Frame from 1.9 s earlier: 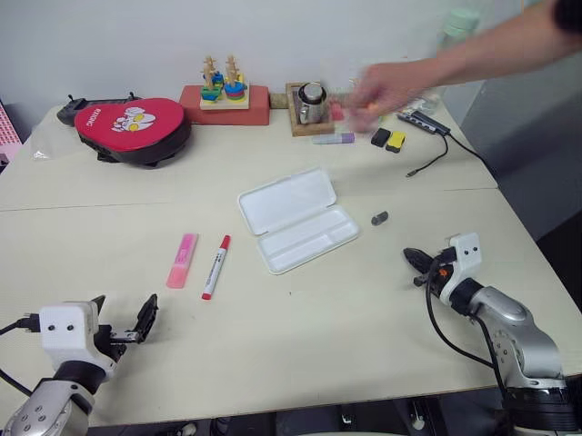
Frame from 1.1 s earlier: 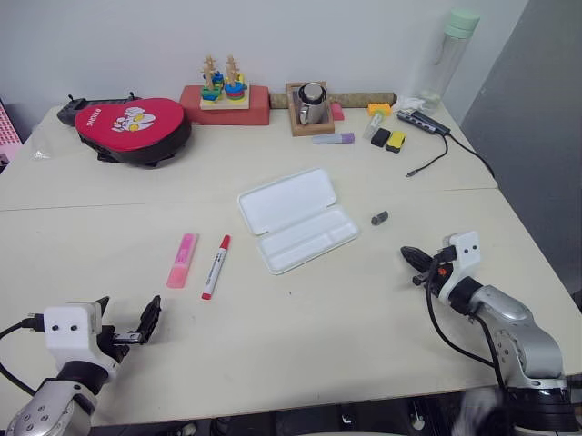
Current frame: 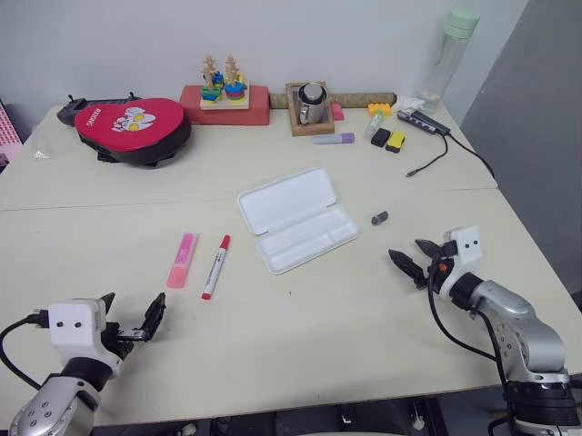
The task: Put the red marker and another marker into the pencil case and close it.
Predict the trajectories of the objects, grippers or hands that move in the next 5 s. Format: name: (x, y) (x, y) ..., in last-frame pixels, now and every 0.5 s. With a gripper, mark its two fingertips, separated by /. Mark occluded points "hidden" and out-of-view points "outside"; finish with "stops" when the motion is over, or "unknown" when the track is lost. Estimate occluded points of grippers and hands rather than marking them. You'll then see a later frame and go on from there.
white plastic pencil case: (298, 221) (298, 221) (298, 221) (297, 221) (298, 221) (307, 219) (295, 233) (290, 254) (292, 261) stops
left gripper: (115, 292)/(164, 292) (131, 294)/(176, 298) (163, 286)/(197, 312) (176, 265)/(208, 299) (180, 256)/(211, 291) (182, 252)/(214, 287) (181, 250)/(214, 284) (185, 248)/(217, 281) (184, 246)/(216, 278) (179, 253)/(213, 282) (186, 253)/(223, 269)
right gripper: (388, 251)/(416, 240) (379, 239)/(405, 219) (350, 248)/(361, 214) (343, 260)/(343, 224) (346, 263)/(342, 237) (345, 257)/(345, 248) (337, 269)/(337, 264) (332, 293)/(331, 287) (330, 305)/(326, 292) (339, 295)/(334, 276) (342, 277)/(338, 257)

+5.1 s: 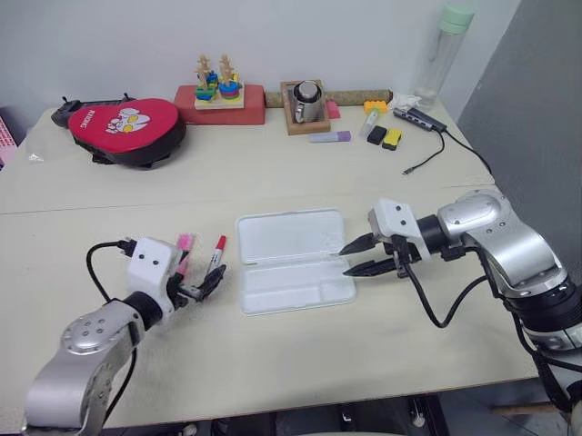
red-capped white marker: (212, 268) (212, 268) (212, 268) (213, 267) (215, 266) (221, 266) (250, 263) (284, 268) stops
left gripper: (188, 253)/(226, 265) (199, 252)/(227, 261) (205, 252)/(228, 258) (209, 257)/(228, 261) (211, 261)/(226, 263) (215, 261)/(227, 265) (245, 261)/(252, 272) (284, 263)/(287, 274) (296, 253)/(299, 279) (242, 249)/(260, 271) (179, 251)/(211, 259)
right gripper: (343, 273)/(338, 253) (344, 271)/(340, 251) (344, 269)/(341, 250) (344, 269)/(341, 250) (345, 269)/(342, 250) (347, 267)/(344, 249) (350, 263)/(347, 244) (356, 262)/(354, 243) (355, 262)/(353, 243) (350, 258)/(348, 239) (343, 254)/(342, 235)

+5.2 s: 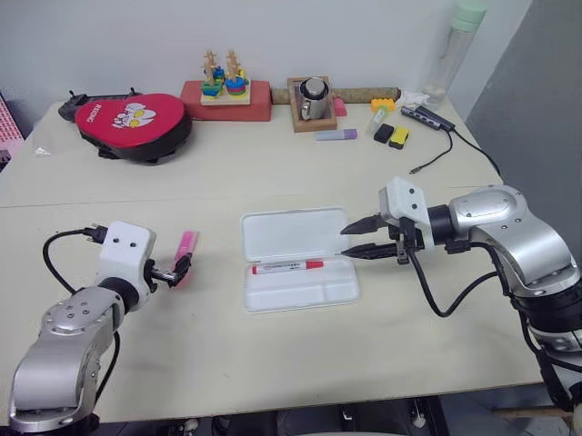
pink highlighter: (182, 261) (182, 261) (176, 258) (200, 247) (240, 257) (276, 289) (282, 299) stops
left gripper: (154, 252)/(191, 254) (163, 254)/(194, 256) (168, 252)/(187, 255) (197, 240)/(213, 250) (242, 248)/(251, 265) (280, 273)/(284, 299) (278, 251)/(286, 292) (257, 222)/(273, 268) (246, 207)/(268, 251) (246, 200)/(269, 244) (247, 198)/(272, 241)
right gripper: (341, 253)/(340, 233) (338, 252)/(337, 232) (338, 252)/(337, 232) (342, 252)/(342, 232) (347, 252)/(346, 233) (351, 255)/(350, 236) (356, 250)/(356, 232) (367, 225)/(372, 209) (376, 215)/(383, 201) (377, 217)/(385, 206) (375, 219)/(382, 207)

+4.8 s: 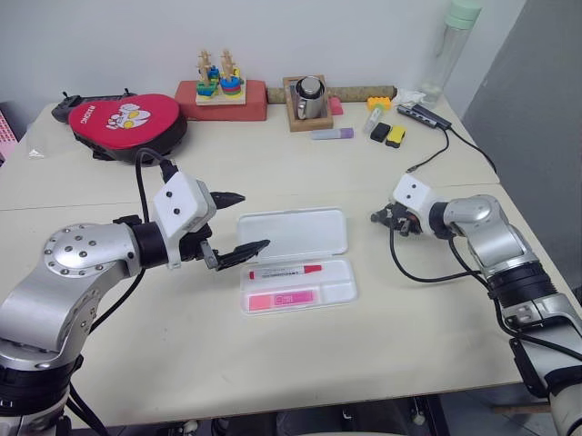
small dark grey eraser: (379, 216) (376, 215) (379, 212) (376, 202) (383, 205) (383, 205) (383, 205) (379, 203) (377, 204) (383, 220) (376, 246)
left gripper: (246, 198)/(270, 242) (249, 198)/(274, 241) (252, 200)/(277, 243) (253, 201)/(278, 243) (253, 203)/(277, 245) (253, 203)/(277, 245) (252, 203)/(277, 243) (253, 203)/(278, 244) (254, 203)/(279, 245) (254, 206)/(279, 248) (253, 213)/(276, 255)
right gripper: (376, 219)/(385, 208) (372, 219)/(377, 206) (373, 215)/(378, 205) (365, 200)/(373, 189) (379, 205)/(389, 193) (379, 206)/(391, 197) (379, 205)/(390, 197) (376, 206)/(385, 197) (377, 206)/(381, 200) (383, 221)/(386, 215) (379, 246)/(380, 241)

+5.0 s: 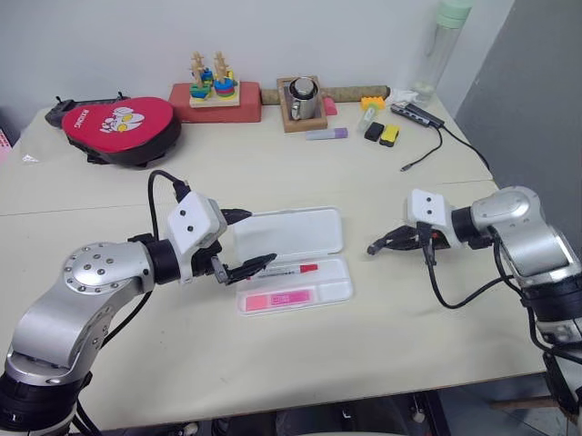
white plastic pencil case: (293, 261) (293, 261) (293, 261) (293, 261) (293, 261) (293, 261) (293, 261) (293, 261) (290, 267) (290, 279) (292, 293)
red-capped white marker: (282, 272) (282, 272) (282, 272) (282, 272) (282, 272) (282, 272) (282, 272) (282, 272) (279, 276) (278, 282) (282, 287)
pink highlighter: (278, 301) (278, 301) (278, 301) (278, 301) (278, 301) (278, 301) (278, 301) (278, 301) (274, 306) (269, 312) (266, 318)
small dark grey eraser: (376, 246) (343, 280) (339, 277) (334, 287) (331, 291) (331, 293) (331, 293) (331, 293) (326, 302) (324, 314) (320, 330)
left gripper: (253, 213)/(276, 255) (253, 213)/(276, 254) (255, 212)/(276, 253) (255, 211)/(276, 253) (243, 208)/(265, 249) (224, 205)/(248, 244) (207, 200)/(234, 238) (205, 200)/(233, 239) (209, 200)/(236, 237) stops
right gripper: (379, 246)/(380, 241) (346, 280)/(347, 273) (341, 276)/(344, 271) (341, 289)/(342, 276) (345, 273)/(350, 252) (354, 237)/(362, 214) (354, 213)/(361, 195) (342, 210)/(341, 204) (342, 220)/(341, 214) (333, 236)/(335, 232) (322, 260)/(324, 256)

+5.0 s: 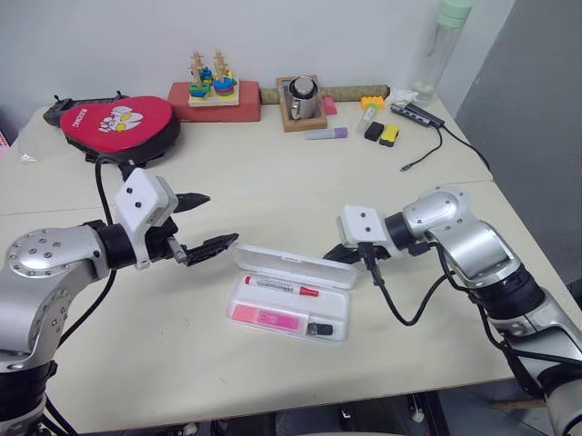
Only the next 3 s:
white plastic pencil case: (292, 293) (292, 302) (288, 308) stops
left gripper: (211, 198)/(239, 235) (213, 207)/(239, 244) (217, 241)/(235, 283) (214, 248)/(226, 295) (213, 252)/(219, 302) (209, 242)/(226, 282) (178, 230)/(219, 244)
right gripper: (322, 260)/(324, 256) (300, 267)/(302, 263) (288, 277)/(289, 273) (290, 292)/(291, 287) (290, 305)/(291, 301) (298, 290)/(298, 287) (320, 242)/(321, 238)

